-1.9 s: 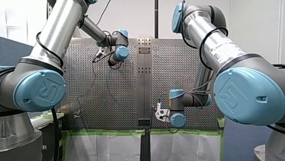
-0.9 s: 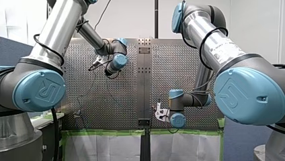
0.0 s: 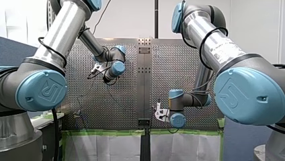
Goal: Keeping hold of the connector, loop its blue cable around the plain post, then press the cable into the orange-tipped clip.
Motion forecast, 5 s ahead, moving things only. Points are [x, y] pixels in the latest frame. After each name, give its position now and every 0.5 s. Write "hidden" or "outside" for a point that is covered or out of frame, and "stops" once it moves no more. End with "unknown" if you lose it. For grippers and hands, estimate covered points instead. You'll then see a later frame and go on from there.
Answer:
robot's left gripper: [107, 80] [107, 88] [106, 92] [111, 99] [118, 107] [126, 110] [135, 114] [142, 114] [147, 114] [150, 112] [147, 114]

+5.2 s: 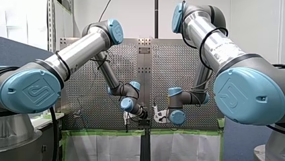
robot's right gripper: [169, 113] [167, 115] [168, 115] [172, 115] [172, 115] [171, 113] [172, 116] [173, 117] [174, 115] [177, 114] [178, 119]

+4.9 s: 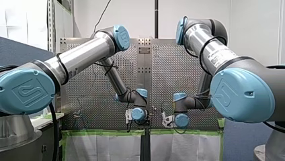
robot's left gripper: [147, 114] [146, 112] [146, 108] [145, 106] [144, 107] [143, 110] [141, 105] [141, 106] [142, 116] [144, 119] [144, 119]
robot's right gripper: [178, 119] [178, 117] [177, 112] [176, 107] [175, 107] [176, 108] [177, 108] stops

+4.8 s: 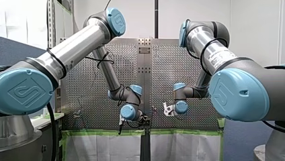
robot's left gripper: [144, 119] [144, 117] [153, 110] [153, 110] [152, 115] [148, 116] [148, 116] [148, 116] [149, 116] [147, 119] [139, 126]
robot's right gripper: [178, 110] [178, 110] [178, 110] [178, 110] [178, 110] [178, 110] [178, 111] [178, 111] [178, 113] [176, 119] [173, 117]

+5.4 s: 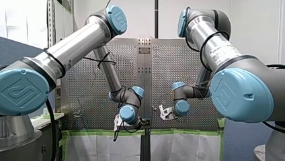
robot's left gripper: [140, 125] [140, 119] [142, 109] [140, 108] [142, 105] [140, 111] [145, 112] [146, 117] [144, 113] [141, 116] [136, 122]
robot's right gripper: [174, 115] [175, 108] [172, 107] [170, 108] [169, 111] stops

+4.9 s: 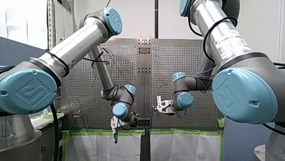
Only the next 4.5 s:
robot's left gripper: [136, 123] [136, 106] [127, 90] [128, 100] [125, 106] [125, 112] [125, 116] [129, 113] [130, 116] [136, 117]
robot's right gripper: [170, 111] [169, 111] [169, 111] [169, 111] [168, 111] [168, 111] [166, 111] [165, 111] stops

